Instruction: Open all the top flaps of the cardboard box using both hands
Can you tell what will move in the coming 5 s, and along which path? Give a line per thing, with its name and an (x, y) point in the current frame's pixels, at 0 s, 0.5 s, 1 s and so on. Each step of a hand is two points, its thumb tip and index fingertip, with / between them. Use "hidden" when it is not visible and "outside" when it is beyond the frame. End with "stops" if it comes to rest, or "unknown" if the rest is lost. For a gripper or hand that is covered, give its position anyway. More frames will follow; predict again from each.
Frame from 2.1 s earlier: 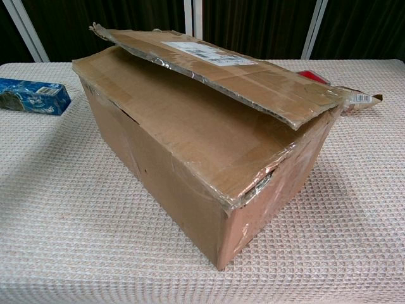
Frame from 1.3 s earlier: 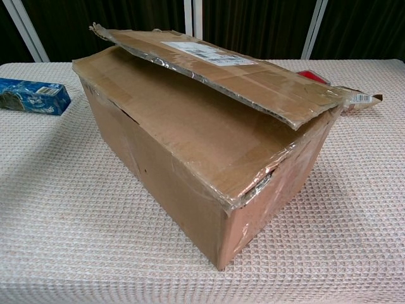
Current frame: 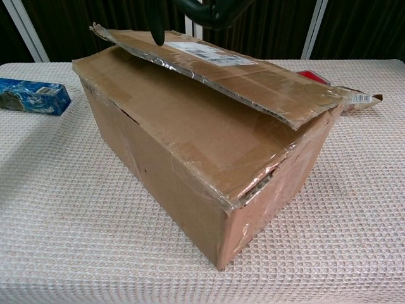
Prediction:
brown cardboard box: (206, 133) (206, 133) (206, 133) (206, 133) (206, 133) (206, 133) (206, 133) (206, 133) (203, 131) (201, 127) (198, 129)
left robot hand: outside outside outside outside outside outside (230, 6)/(230, 29) (227, 22)/(220, 47) (219, 26)/(213, 44) (209, 1)/(204, 19) outside
right robot hand: (175, 0)/(159, 44) (175, 45)/(171, 80) (195, 0)/(188, 22) outside outside outside outside outside outside outside outside

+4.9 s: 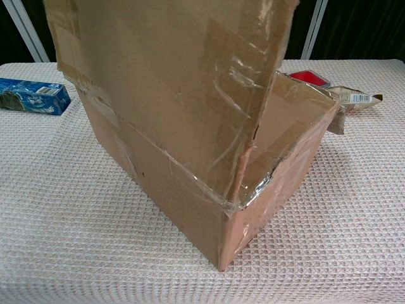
brown cardboard box: (199, 127) (195, 138) (199, 138) (199, 138) (199, 138) (199, 138) (197, 137) (191, 134) (186, 132) stops
left robot hand: outside outside outside outside (137, 80)/(193, 9) (172, 98)/(220, 25) (178, 103)/(217, 34) (161, 84)/(205, 20) (153, 51)/(190, 0) outside outside

